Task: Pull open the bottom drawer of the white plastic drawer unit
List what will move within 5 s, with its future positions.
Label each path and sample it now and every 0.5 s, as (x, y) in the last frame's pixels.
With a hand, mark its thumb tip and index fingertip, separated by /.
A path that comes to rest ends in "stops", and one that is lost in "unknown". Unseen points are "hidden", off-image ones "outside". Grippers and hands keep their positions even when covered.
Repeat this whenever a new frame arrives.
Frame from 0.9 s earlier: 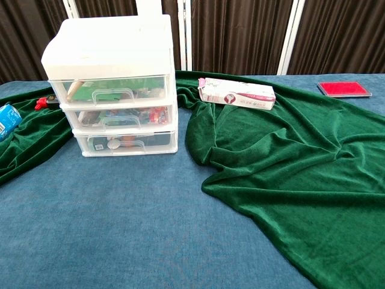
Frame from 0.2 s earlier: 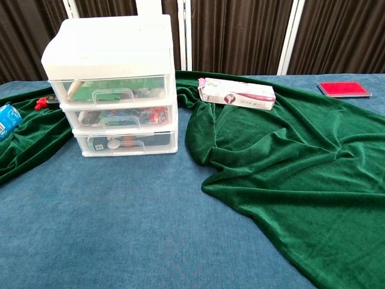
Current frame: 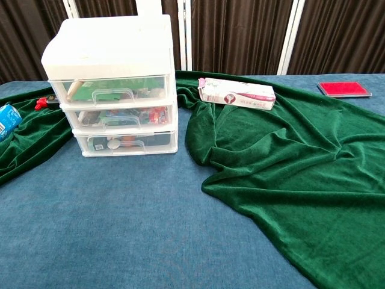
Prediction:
clear plastic bottom drawer: (127, 138) (127, 138) (127, 138) (127, 138) (127, 138) (127, 139) (128, 139) (129, 141) (129, 146) stops
five-fingered robot hand: outside outside (75, 172)/(90, 142) (104, 170)/(113, 145) (122, 169)/(130, 149) (132, 169)/(138, 150) (136, 169)/(142, 151) (139, 172)/(147, 155) (134, 180)/(147, 163) (117, 185)/(132, 157) (104, 171)/(120, 135)

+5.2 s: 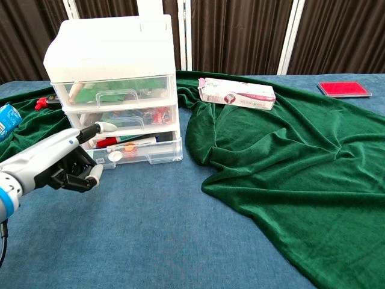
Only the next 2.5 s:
clear plastic bottom drawer: (129, 146) (129, 146) (129, 153) (128, 162) stops
five-fingered robot hand: (100, 167)/(115, 128) (107, 169)/(121, 141) (108, 172)/(121, 160) (105, 183)/(122, 174) (104, 183)/(124, 162) (66, 171)/(84, 110)

